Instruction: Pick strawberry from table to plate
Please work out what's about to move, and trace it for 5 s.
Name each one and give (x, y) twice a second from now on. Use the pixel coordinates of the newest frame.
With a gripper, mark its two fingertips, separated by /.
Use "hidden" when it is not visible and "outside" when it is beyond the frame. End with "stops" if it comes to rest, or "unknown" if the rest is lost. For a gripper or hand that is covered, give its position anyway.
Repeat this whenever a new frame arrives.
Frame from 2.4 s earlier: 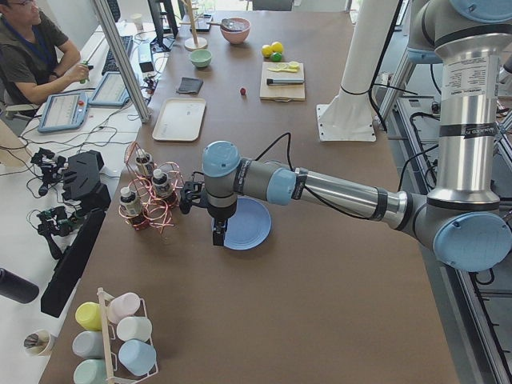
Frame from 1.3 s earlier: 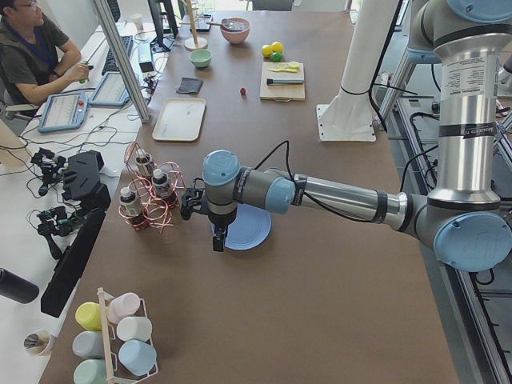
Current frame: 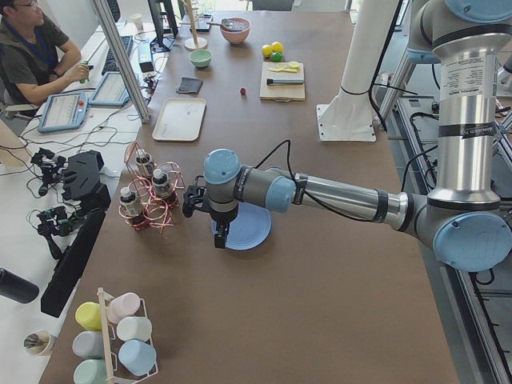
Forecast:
blue plate: (242, 223) (242, 223) (242, 223) (242, 223) (242, 223) (241, 223) (240, 222) (238, 222) (241, 191) (243, 160) (247, 137)
robot's left gripper: (222, 245)/(228, 220) (222, 248)/(227, 223) (217, 259)/(222, 235) (220, 263)/(225, 241) (226, 259)/(230, 238) (229, 258)/(232, 241) (231, 255)/(233, 244) (232, 249)/(232, 248) (229, 225)/(229, 224) (238, 181)/(238, 180) (249, 149)/(248, 149)
robot's right gripper: (260, 0)/outside outside (258, 0)/outside (255, 3)/outside (255, 4)/outside (256, 5)/(254, 0) (255, 5)/(254, 0) (255, 5)/(254, 0) (253, 5)/outside (250, 10)/(250, 6) (248, 25)/(249, 21)

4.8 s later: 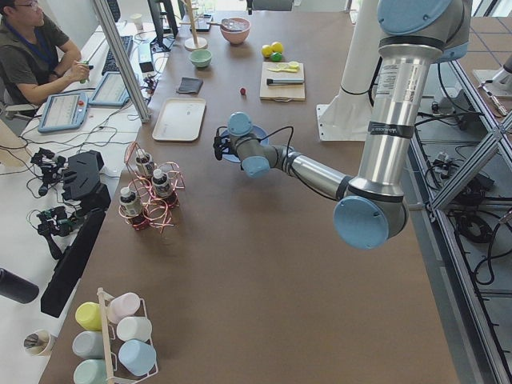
blue plate: (244, 144) (250, 129) (255, 119) stops
red strawberry: (243, 91) (243, 91) (243, 91) (243, 91) (243, 91) (243, 91) (243, 91) hidden hidden hidden (260, 121)
robot's left gripper: (245, 163)/(245, 162) (253, 140)/(253, 139) (260, 134)/(260, 133) (261, 133)/(260, 132) (260, 137)/(257, 124) (257, 136)/(254, 122) (258, 138)/(255, 124) (251, 140)/(248, 125) (229, 165)/(230, 150) (220, 181)/(222, 165) (219, 181)/(222, 166)
robot's right gripper: (250, 17)/(250, 13) (249, 37)/(250, 33) (250, 58)/(251, 51) (248, 71)/(247, 64) (243, 86)/(243, 79) (243, 93)/(244, 86) (243, 95)/(243, 89) (241, 95)/(242, 92) (248, 104)/(248, 102) (260, 119)/(261, 116) (261, 123)/(261, 120)

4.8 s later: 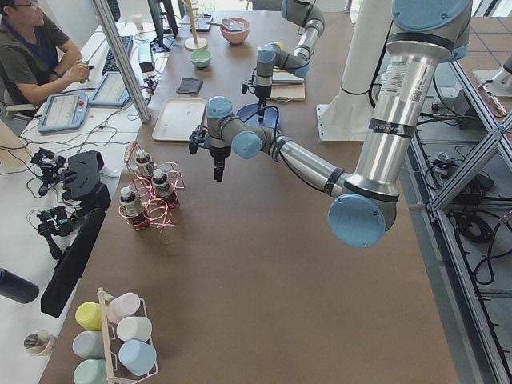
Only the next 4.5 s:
robot's left gripper: (219, 181)/(222, 166) (220, 181)/(222, 165) (219, 183)/(222, 167) (213, 206)/(217, 187) (214, 235)/(219, 210) (218, 252)/(222, 225) (220, 259)/(223, 232) stops
robot's right gripper: (261, 122)/(261, 119) (260, 123)/(260, 118) (249, 99)/(251, 91) (240, 49)/(240, 42) (247, 15)/(245, 9) (252, 6)/(249, 0) stops

